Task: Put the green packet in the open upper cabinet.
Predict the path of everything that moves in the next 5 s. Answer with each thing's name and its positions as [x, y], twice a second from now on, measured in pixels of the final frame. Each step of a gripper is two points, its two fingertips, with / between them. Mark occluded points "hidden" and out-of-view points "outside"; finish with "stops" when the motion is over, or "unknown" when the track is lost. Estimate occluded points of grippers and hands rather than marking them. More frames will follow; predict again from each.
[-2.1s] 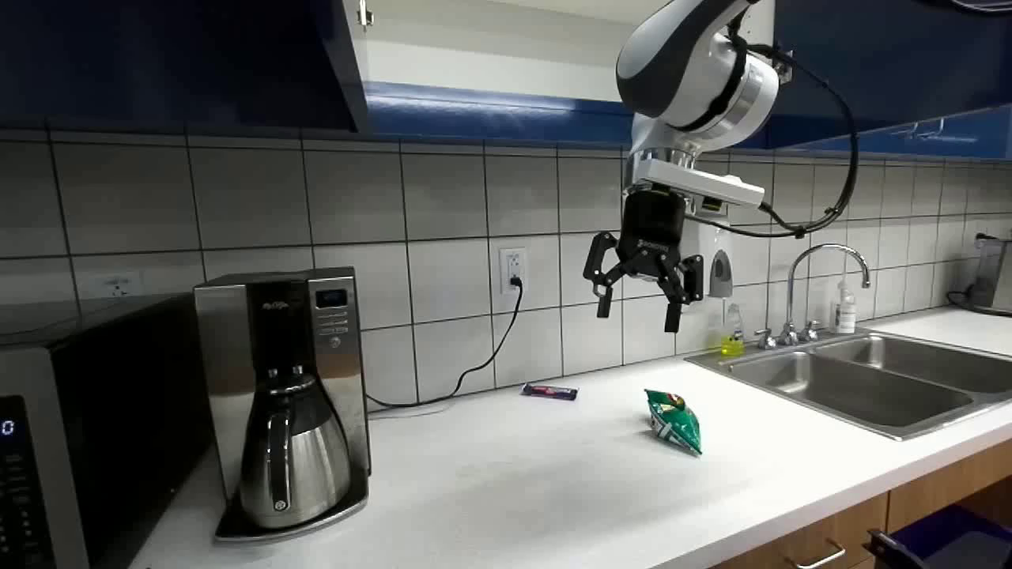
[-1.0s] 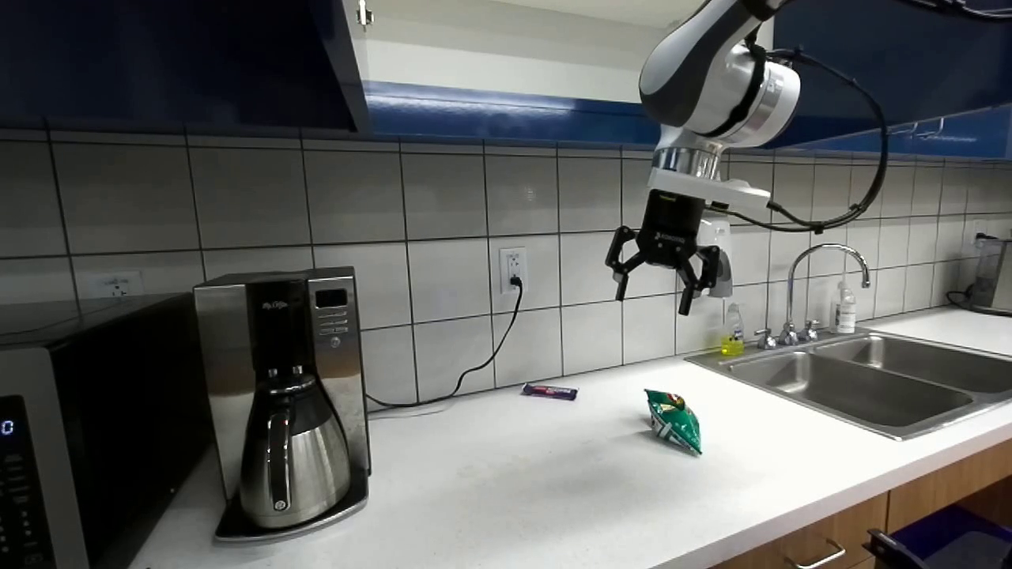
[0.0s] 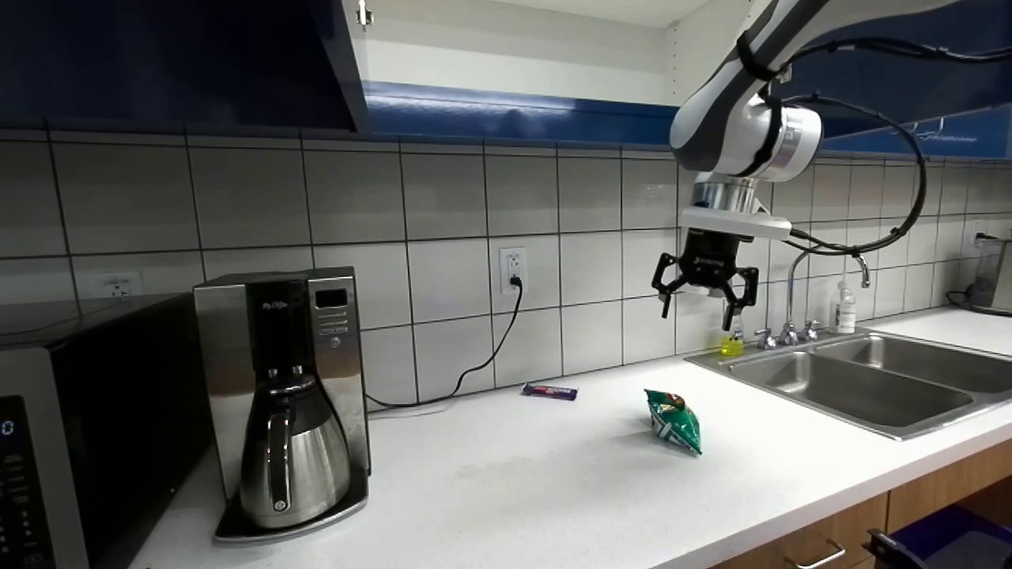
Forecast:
gripper: [723, 329]/[667, 319] [726, 348]/[673, 338] [713, 369]/[662, 360] [703, 386]/[655, 378] [701, 397]/[653, 389] [707, 405]/[660, 398] [709, 411]/[663, 403] [708, 414]/[663, 407] [696, 419]/[674, 415] [681, 412]/[678, 412] [663, 410]/[662, 410]

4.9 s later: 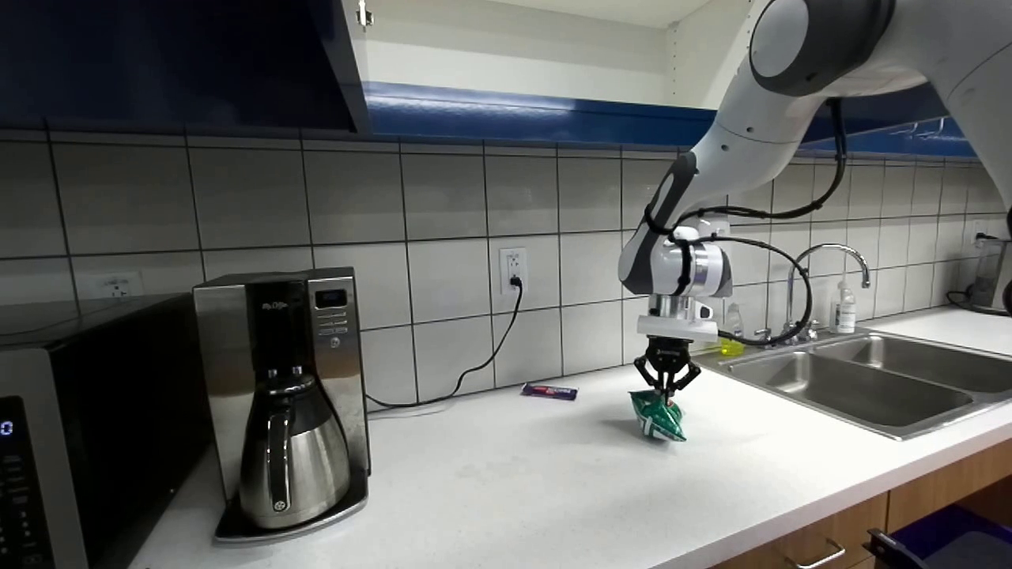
green snack packet: [658, 416] [651, 412] [656, 403] [664, 393] [671, 373] [671, 294] [669, 214] [657, 135] [644, 65] [627, 35] [612, 36]
gripper: [665, 409]/[664, 409] [654, 406]/[653, 406] [649, 390]/[648, 391] [653, 387]/[652, 387] [670, 365]/[670, 365] [679, 294]/[679, 294] [675, 200]/[674, 200] [667, 112]/[666, 111] [655, 54]/[655, 53] [638, 22]/[637, 22] [624, 24]/[623, 24]

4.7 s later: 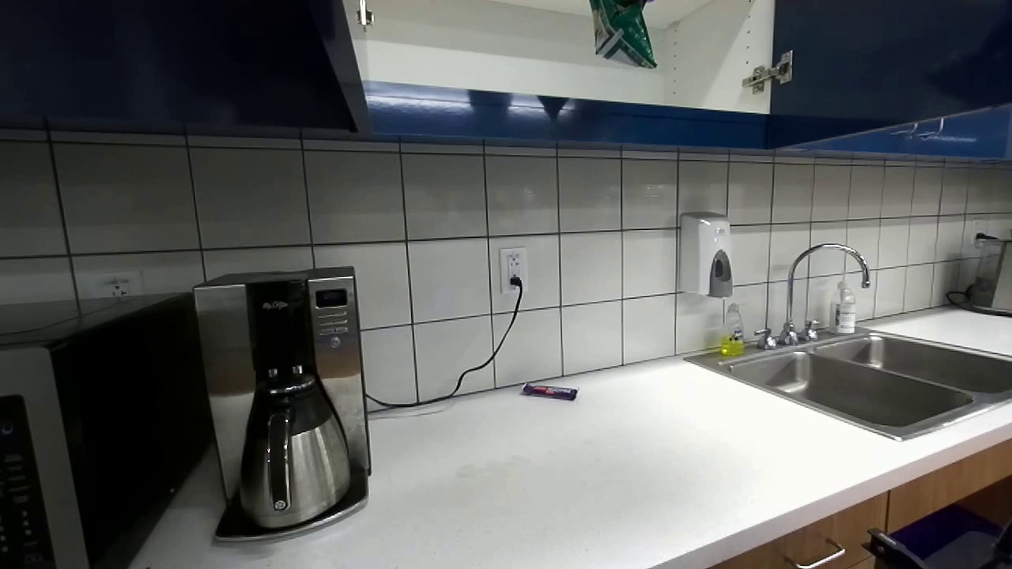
green snack packet: [621, 28] [607, 40] [588, 58] [570, 75] [561, 80] stops
gripper: [633, 19]/[632, 18] [618, 31]/[618, 31] [602, 45]/[601, 45] [578, 63]/[577, 63] [568, 69]/[567, 69] [574, 78]/[557, 76] [586, 70]/[545, 65] [590, 60]/[545, 53] [600, 57]/[553, 48] [634, 48]/[582, 41] [656, 87]/[603, 79]

